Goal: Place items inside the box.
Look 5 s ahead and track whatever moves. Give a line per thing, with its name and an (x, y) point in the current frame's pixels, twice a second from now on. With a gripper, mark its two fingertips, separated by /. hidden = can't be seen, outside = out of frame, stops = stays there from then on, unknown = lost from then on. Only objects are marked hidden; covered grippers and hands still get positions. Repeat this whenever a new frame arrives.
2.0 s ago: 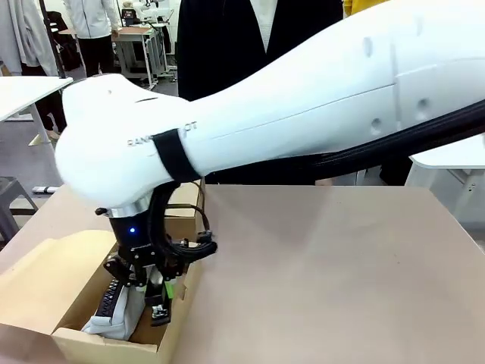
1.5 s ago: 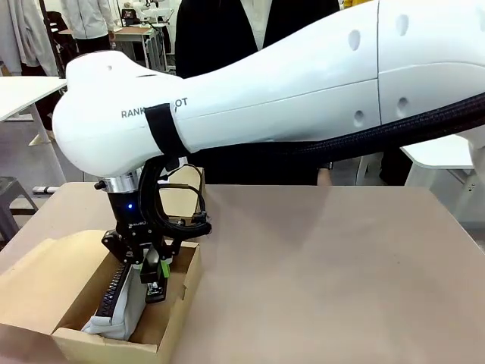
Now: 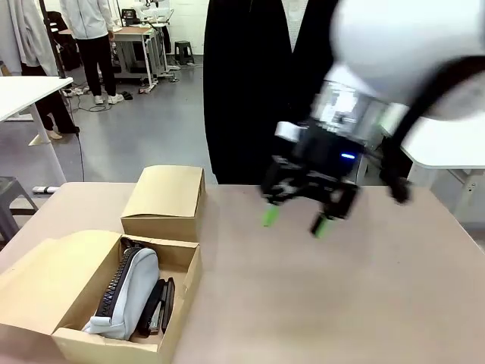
robot's left gripper: outside outside outside outside outside outside outside outside/(9, 206) outside/(15, 209) (2, 250)/(27, 209) (13, 247)/(38, 214)
robot's right gripper: (297, 232)/(251, 223) (380, 248)/(346, 225) (444, 262)/(433, 230) stops

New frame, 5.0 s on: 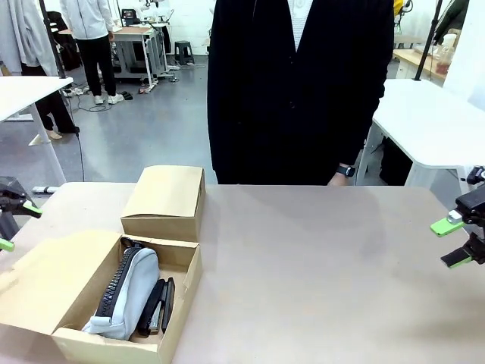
cardboard box with hinged lid: (101, 297) (101, 297) (101, 297) (101, 297) (100, 295) (99, 286) (100, 274) (132, 293) stops
robot's left gripper: (13, 247)/(38, 214) (16, 272)/(42, 243) (18, 285)/(44, 258) (15, 285)/(41, 258) (29, 287)/(60, 259) (29, 267)/(61, 239) (22, 261)/(62, 225) (81, 307)/(128, 268) (107, 318)/(148, 281) (107, 314)/(147, 278) (22, 253)/(79, 221)

